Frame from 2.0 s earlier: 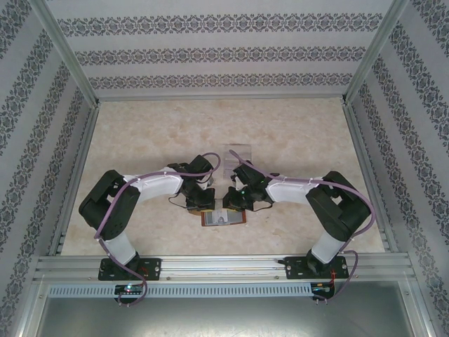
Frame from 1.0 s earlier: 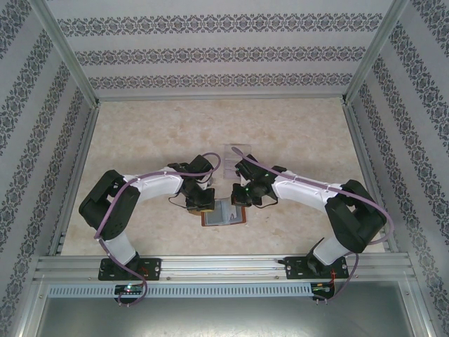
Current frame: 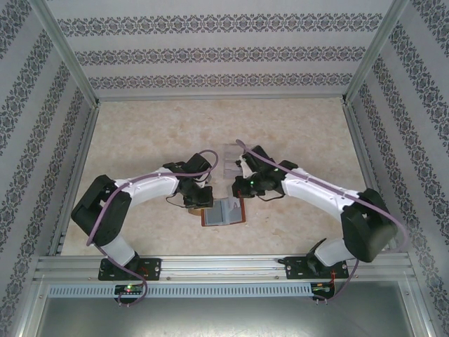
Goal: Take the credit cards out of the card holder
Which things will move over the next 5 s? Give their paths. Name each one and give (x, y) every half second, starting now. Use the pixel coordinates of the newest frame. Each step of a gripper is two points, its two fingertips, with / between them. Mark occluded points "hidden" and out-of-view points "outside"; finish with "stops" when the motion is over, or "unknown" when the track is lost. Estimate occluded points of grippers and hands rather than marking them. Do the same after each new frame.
white patterned credit card: (234, 201) (248, 178) (245, 154) (242, 153) (240, 157) stops
robot's left gripper: (209, 207)/(211, 207) (204, 196)/(206, 196) (192, 196)/(194, 195) (188, 196)/(190, 196) (185, 198)/(188, 198) (186, 198)/(189, 198) (187, 200)/(189, 199) (187, 198)/(190, 198) (201, 200)/(203, 199) (203, 204)/(204, 203) (202, 209)/(203, 209)
robot's right gripper: (234, 194)/(234, 194) (251, 172)/(251, 172) (242, 152)/(242, 152) (235, 150)/(235, 150) (239, 161)/(239, 161) (241, 155)/(242, 148) (241, 155)/(242, 148) (239, 151)/(241, 143) (226, 156)/(231, 150) (222, 183)/(225, 183) (210, 206)/(216, 207)

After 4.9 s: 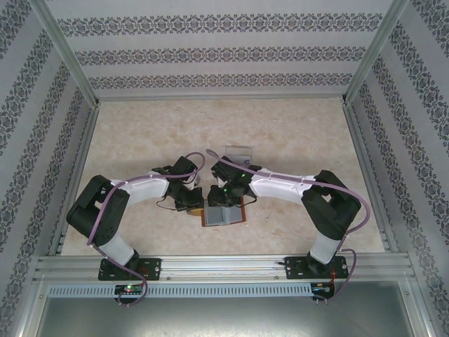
robot's right gripper: (211, 204)/(216, 204) (212, 209)/(222, 209) (214, 210)/(228, 209) (215, 208)/(227, 207) (210, 207)/(220, 207) (210, 210)/(224, 210) (214, 211)/(226, 210) (225, 206)/(232, 205) (232, 209)/(245, 207) (237, 209)/(246, 208) (221, 203)/(226, 203)

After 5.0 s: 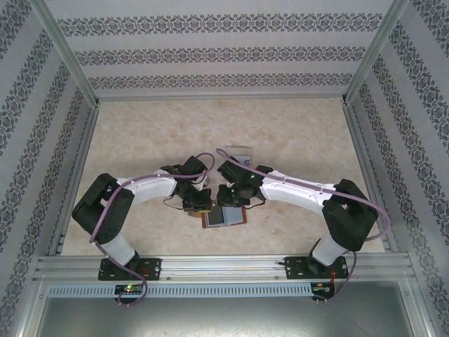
black credit card: (215, 213) (215, 213) (215, 213) (215, 213) (216, 213) (217, 213) (219, 212) (220, 212) (220, 212) (221, 211) (225, 211)

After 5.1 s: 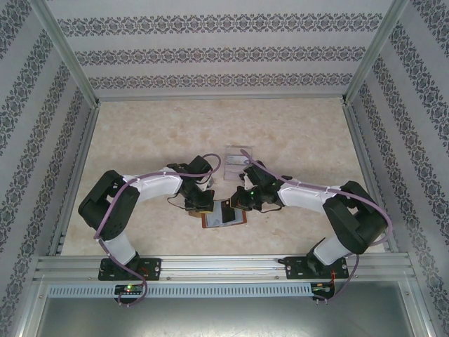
black credit card: (227, 211) (234, 203) (239, 190) (250, 157) (245, 148) (244, 149) (243, 151) stops
robot's left gripper: (210, 212)/(210, 212) (209, 210)/(209, 210) (209, 205)/(209, 205) (203, 202)/(204, 202) (199, 200)/(200, 200) (198, 198)/(198, 198) (195, 200)/(195, 200) stops
robot's right gripper: (232, 206)/(233, 206) (235, 204)/(236, 204) (241, 184)/(241, 184) (250, 153)/(250, 153) (244, 145)/(244, 145) (236, 147)/(236, 147) (238, 153)/(238, 153) (239, 153)/(239, 153) (239, 150)/(240, 145) (239, 141)/(241, 135) (239, 146)/(241, 140)

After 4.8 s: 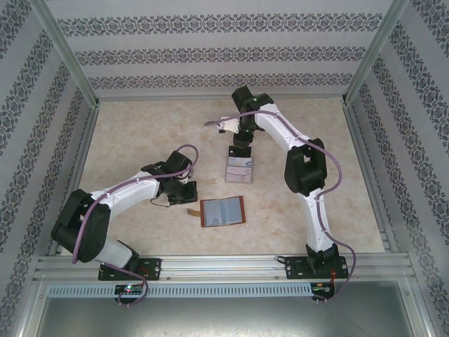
robot's left gripper: (194, 200)/(195, 200) (195, 200)/(196, 200) (198, 200)/(198, 200) (199, 203)/(200, 203) (199, 205)/(199, 205) (198, 207)/(199, 207) stops
robot's right gripper: (239, 144)/(240, 138) (239, 146)/(240, 140) (231, 143)/(235, 136) (216, 161)/(221, 157) (219, 173)/(223, 172) (218, 183)/(223, 183) (216, 187)/(222, 187) (214, 195)/(217, 195) (208, 208)/(213, 209) (215, 210)/(224, 210) (210, 207)/(218, 207)

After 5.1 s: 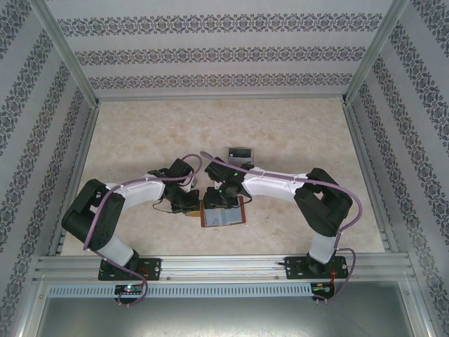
robot's left gripper: (198, 210)/(198, 210) (198, 210)/(198, 210) (198, 210)/(198, 210) (199, 211)/(199, 211) (199, 211)/(199, 211) (199, 211)/(199, 211) (199, 211)/(199, 211) (200, 208)/(200, 208) (204, 201)/(204, 201) (211, 205)/(211, 205) (210, 208)/(210, 208)
robot's right gripper: (208, 207)/(217, 207) (207, 208)/(217, 209) (208, 209)/(221, 209) (213, 209)/(222, 208) (219, 206)/(224, 205) (227, 205)/(232, 204) (237, 206)/(239, 206) (239, 210)/(243, 209) (242, 207)/(251, 206) (242, 202)/(250, 201) (226, 200)/(232, 201)

